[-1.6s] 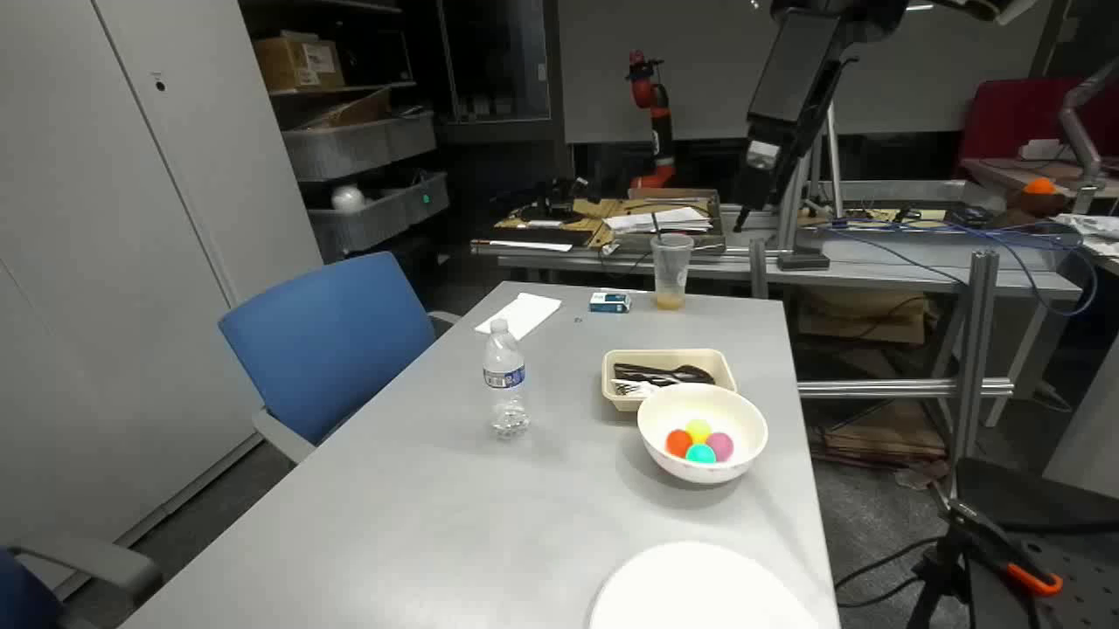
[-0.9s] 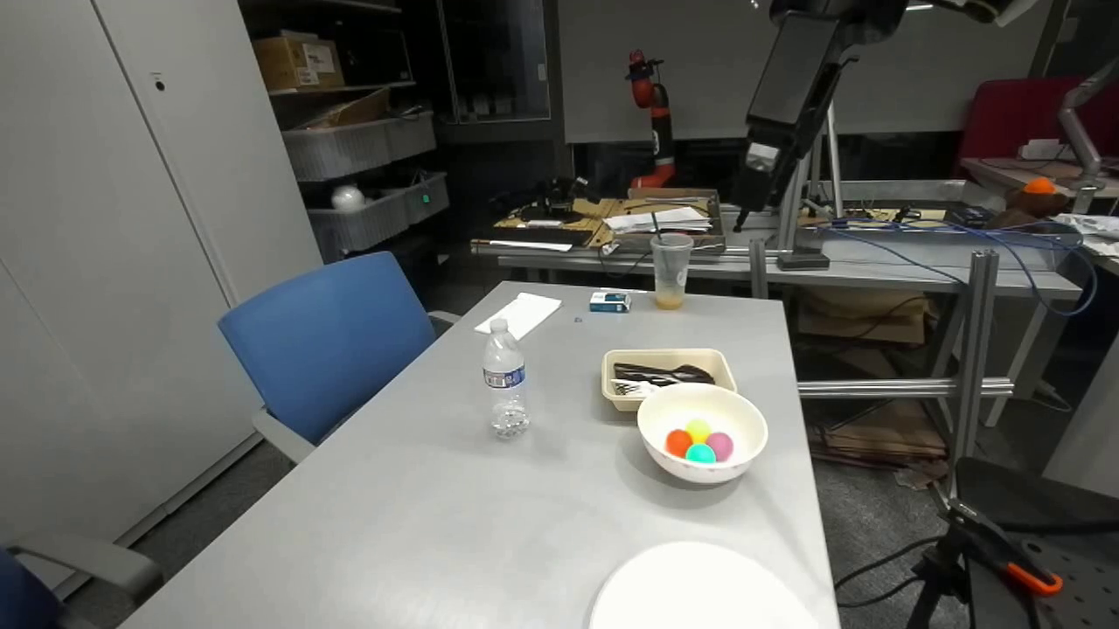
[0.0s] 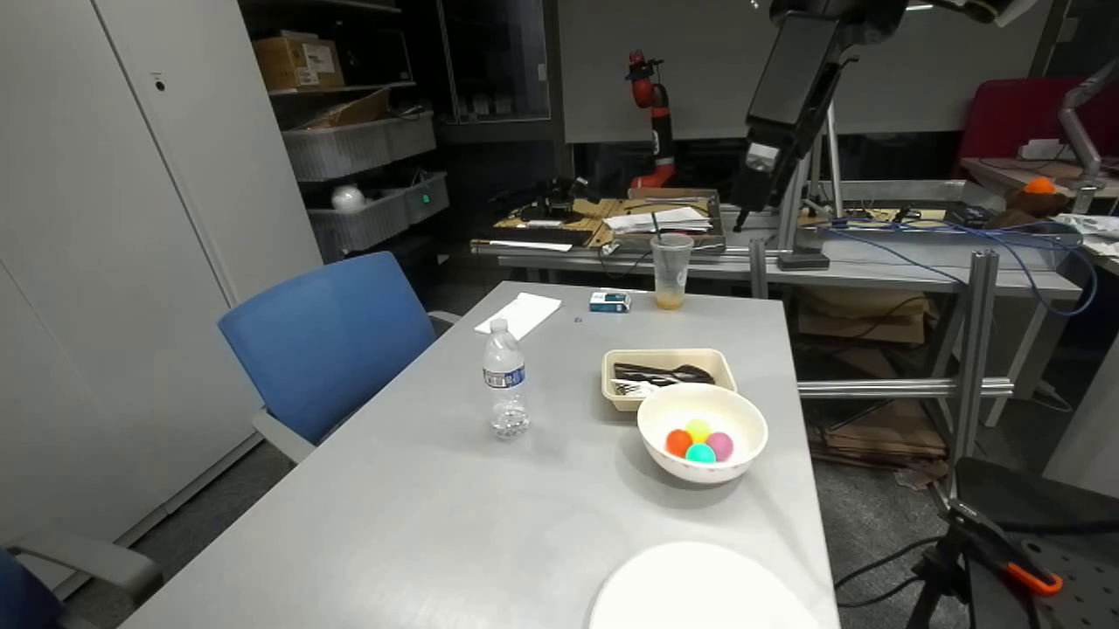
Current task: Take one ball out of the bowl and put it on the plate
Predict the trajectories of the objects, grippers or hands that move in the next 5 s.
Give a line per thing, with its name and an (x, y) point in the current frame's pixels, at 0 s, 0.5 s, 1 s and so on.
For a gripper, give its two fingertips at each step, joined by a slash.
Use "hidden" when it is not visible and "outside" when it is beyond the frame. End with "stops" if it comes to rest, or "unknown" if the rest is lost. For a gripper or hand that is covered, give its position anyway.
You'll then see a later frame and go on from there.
gripper: (766, 201)/(747, 207) (766, 201)/(747, 207) (766, 201)/(747, 207) (766, 201)/(747, 207) (766, 201)/(747, 207) (770, 203)/(752, 220) (757, 179)/(735, 208) (757, 181)/(735, 210) (748, 226)/(721, 255) (738, 246)/(707, 271) (735, 259)/(703, 283)

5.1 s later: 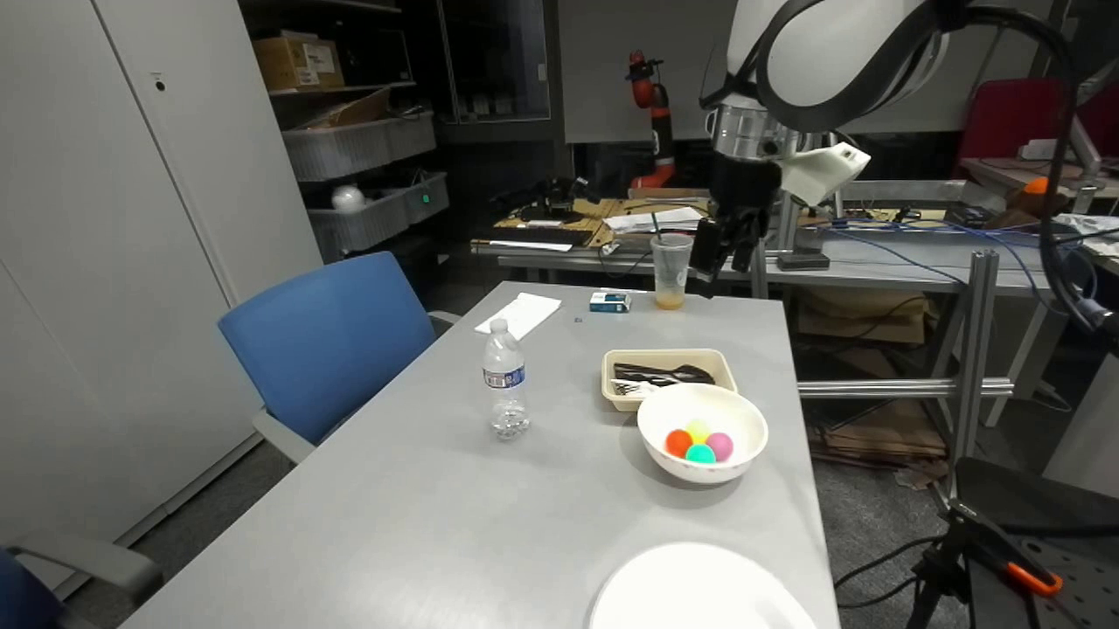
red ball: (678, 442) (678, 442) (678, 442) (678, 442) (678, 442) (678, 442) (678, 442) (678, 442) (656, 450) (623, 462) (589, 474)
gripper: (740, 269)/(708, 293) (740, 272)/(709, 297) (748, 331)/(719, 360) (747, 381)/(718, 407) (728, 390)/(700, 417) (722, 395)/(695, 423) (708, 407)/(684, 439) (705, 408)/(681, 440) (705, 409)/(682, 442) (705, 419)/(684, 454) (701, 436)/(691, 453)

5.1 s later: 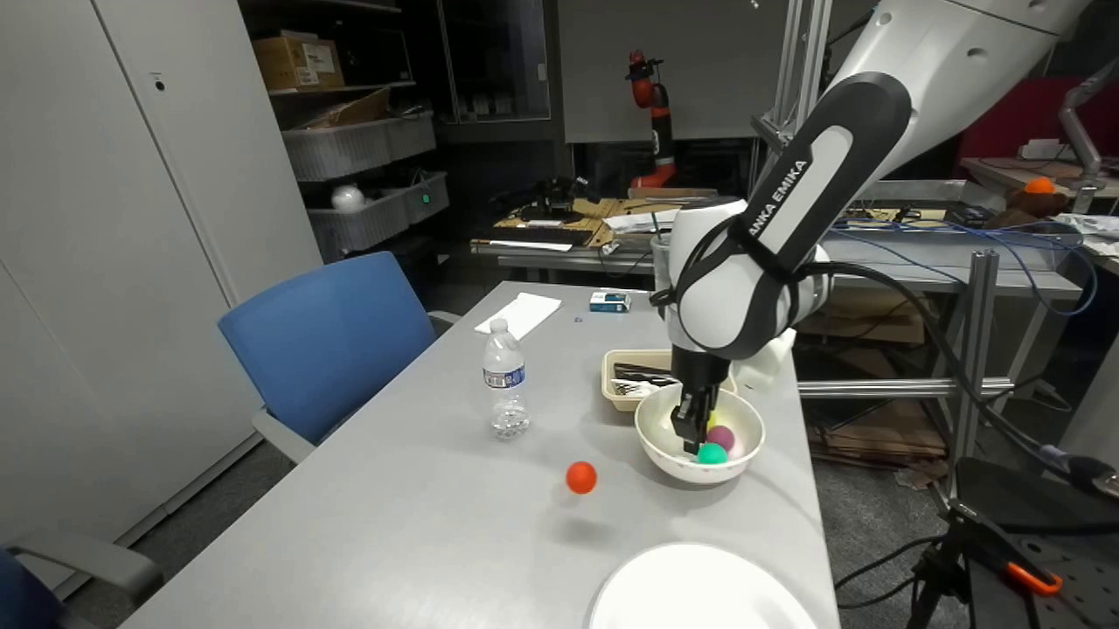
red ball: (581, 477) (397, 627) hidden hidden hidden hidden hidden hidden hidden hidden hidden
green ball: (712, 456) (690, 454) (682, 456) (679, 454) (680, 456) (683, 457) stops
yellow ball: (705, 421) (697, 431) (712, 424) (713, 410) (689, 433) (694, 450) (692, 447) (695, 449) (693, 450) (677, 448) (672, 442)
gripper: (700, 439)/(694, 451) (698, 446)/(698, 446) (702, 436)/(692, 453) (701, 415)/(687, 446) (703, 412)/(690, 450) (707, 416)/(695, 453) (708, 416)/(696, 454) (709, 421)/(697, 459) (708, 422)/(696, 459) (707, 437)/(700, 458) (707, 439)/(701, 457)

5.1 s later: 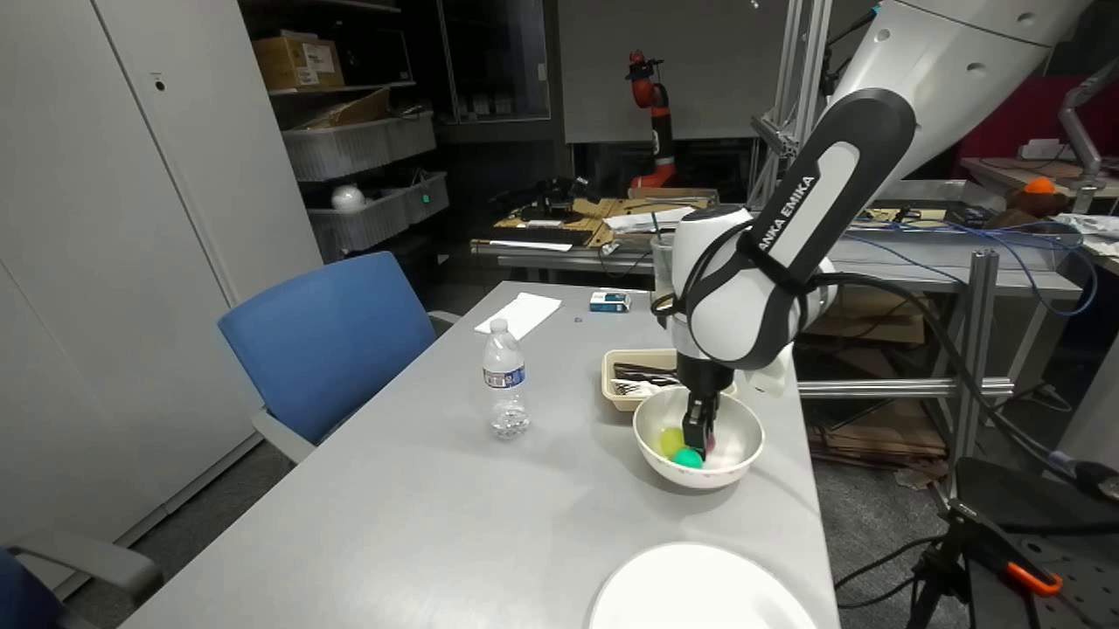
pink ball: (703, 442) (703, 439) (705, 429) (693, 449) (698, 496) (703, 542) (702, 581) (708, 613) (709, 619) (706, 609) (712, 623)
yellow ball: (671, 440) (675, 441) (696, 433) hidden hidden hidden hidden hidden hidden hidden (703, 440)
gripper: (707, 439)/(701, 457) (708, 438)/(703, 456) (709, 423)/(705, 442) (694, 443)/(695, 465) (705, 497)/(710, 522) (704, 539)/(711, 567) (700, 569)/(708, 601) (695, 551)/(712, 616) (699, 522)/(714, 584) (699, 473)/(710, 530) (696, 411)/(698, 461)

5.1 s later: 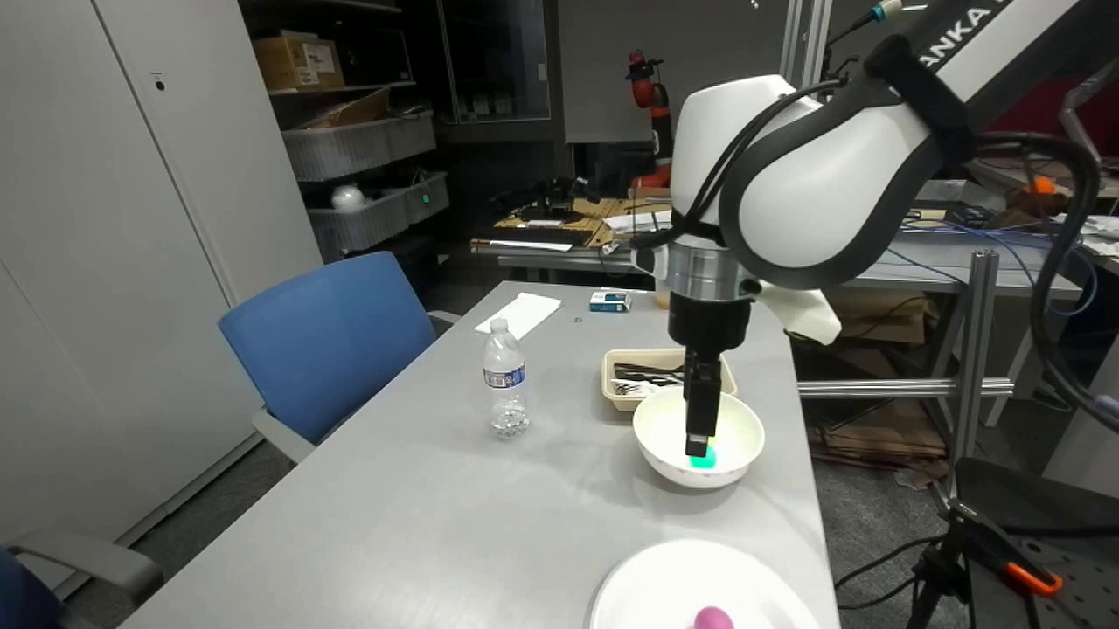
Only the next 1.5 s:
gripper: (696, 404)/(697, 452) (710, 370)/(705, 413) stops

